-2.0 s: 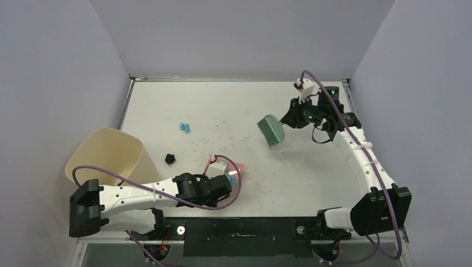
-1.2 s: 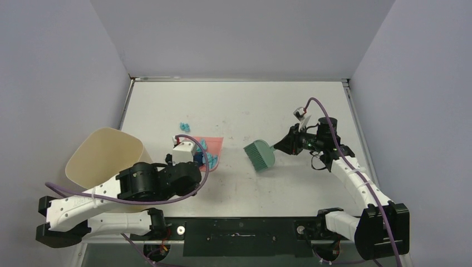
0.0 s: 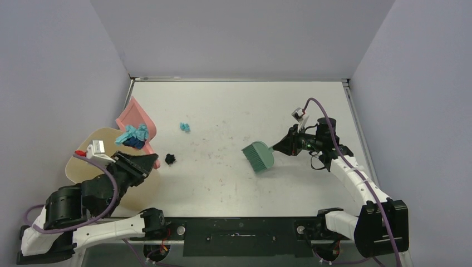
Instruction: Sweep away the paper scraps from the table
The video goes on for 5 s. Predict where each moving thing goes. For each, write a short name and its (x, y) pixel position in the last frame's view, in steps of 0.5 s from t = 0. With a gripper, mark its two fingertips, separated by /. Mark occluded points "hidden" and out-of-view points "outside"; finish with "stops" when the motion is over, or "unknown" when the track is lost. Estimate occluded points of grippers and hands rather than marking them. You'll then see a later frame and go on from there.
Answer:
pink dustpan: (137, 127) (130, 128) (125, 125) (155, 109) (169, 116) (180, 119) (174, 119) (175, 116) (174, 119) (181, 125) (190, 133)
green hand brush: (260, 156) (260, 158) (256, 159) (207, 146) (178, 145) (181, 152) (233, 143) (208, 107) (191, 122) (207, 130) (248, 145)
black paper scrap: (170, 159) (170, 159) (170, 159) (170, 159) hidden hidden (241, 156) (239, 155) (238, 155) (238, 155) (252, 166)
robot's left gripper: (154, 157)/(157, 154) (153, 152)/(153, 148) (150, 147)/(150, 143) (172, 141)/(177, 138) (179, 150)/(184, 149) (185, 152)/(191, 151) (179, 152)/(185, 152) (181, 150)/(187, 150) (176, 152)/(183, 152) (177, 156)/(184, 156) (181, 163)/(187, 165)
robot's right gripper: (274, 146)/(275, 145) (273, 148)/(274, 147) (268, 149)/(269, 148) (219, 131)/(220, 131) (189, 135)/(191, 135) (190, 145)/(192, 146) (248, 131)/(250, 131) (222, 92)/(223, 92) (200, 113)/(201, 114) (215, 121)/(217, 121) (260, 137)/(262, 137)

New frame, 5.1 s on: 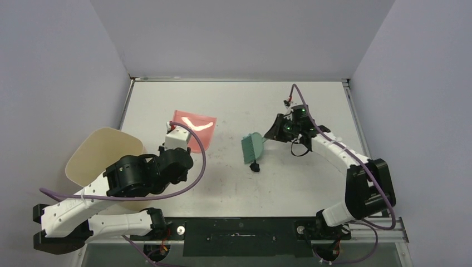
pink dustpan: (192, 134) (209, 149) (227, 171) (240, 186) (244, 187) (244, 187) (240, 185) (238, 187) (244, 182) (245, 179) (240, 176)
green hand brush: (254, 147) (290, 138) (307, 128) (299, 121) (290, 122) (288, 127) (285, 112) (269, 122) (256, 150) (254, 163) (263, 142)
light blue paper scrap: hidden (271, 132) (271, 132) (271, 132) (271, 132) (271, 132) (271, 132) (269, 133) (250, 156) hidden hidden
black paper scrap: (254, 167) (256, 166) (256, 166) (256, 166) (256, 166) (256, 166) (256, 166) (256, 166) (256, 166) hidden (253, 178)
robot's left gripper: (180, 163)/(187, 165) (195, 171)/(201, 174) (207, 189)/(213, 192) (217, 199)/(222, 203) (224, 202)/(230, 209) (220, 205)/(226, 210) (219, 202)/(224, 206) (215, 203)/(220, 208) (220, 200)/(224, 205) (222, 197)/(227, 202) (221, 194)/(226, 199)
robot's right gripper: (266, 136)/(268, 136) (304, 130)/(307, 130) (320, 119)/(323, 119) (297, 115)/(299, 113) (291, 116)/(293, 115) (289, 123)/(291, 121) (285, 107)/(287, 106) (267, 117)/(268, 115) (254, 143)/(255, 140) (254, 152)/(255, 150) (267, 129)/(268, 127)

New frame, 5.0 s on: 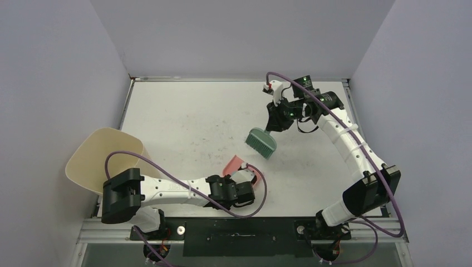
pink dustpan: (240, 176) (233, 166) (214, 149) (181, 131) (142, 121) (125, 122) (117, 124) (116, 129) (112, 119) (129, 99) (198, 114)
green hand brush: (263, 142) (285, 132) (269, 155) (268, 156) (268, 157) (268, 158) (268, 158) (268, 158) (268, 158) (268, 157) (275, 150)
light blue paper scrap: hidden hidden hidden (179, 138) (140, 136) (124, 141) (121, 144) hidden hidden hidden hidden
black paper scrap: (253, 178) (246, 169) (225, 150) (188, 138) (146, 131) (126, 135) (122, 139) hidden hidden hidden hidden
robot's left gripper: (221, 194)/(226, 198) (214, 189)/(219, 193) (197, 179)/(204, 182) (174, 166)/(182, 167) (151, 157)/(157, 155) (148, 152)/(150, 148) (147, 151)/(146, 148) (148, 152)/(146, 148) (136, 147)/(135, 143) (145, 134)/(151, 132) (183, 147)/(190, 150)
robot's right gripper: (267, 129)/(269, 127) (297, 121)/(298, 120) (283, 143)/(284, 142) (281, 143)/(282, 142) (281, 144)/(282, 143) (281, 144)/(282, 144) (281, 145)/(282, 144) (281, 145)/(282, 144) (281, 145)/(282, 145) (282, 144)/(283, 144) (286, 138)/(287, 137)

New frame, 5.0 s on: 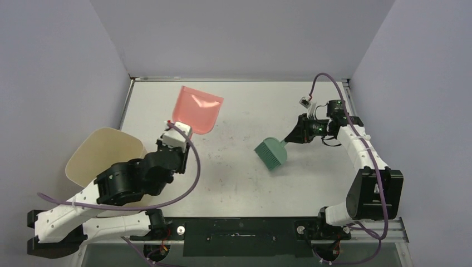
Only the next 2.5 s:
pink dustpan: (196, 113) (218, 128) (226, 132) (229, 131) stops
green hand brush: (273, 152) (303, 128) (298, 125) (275, 135) (274, 140) (274, 140)
robot's left gripper: (181, 146)/(189, 149) (200, 154)/(207, 156) (212, 152)/(218, 153) (218, 149)/(224, 149) (218, 145)/(228, 147) (206, 139)/(227, 146)
robot's right gripper: (285, 139)/(287, 138) (309, 125)/(311, 123) (300, 117)/(301, 115) (276, 132)/(277, 130) (266, 149)/(275, 132) (281, 133)/(297, 123)

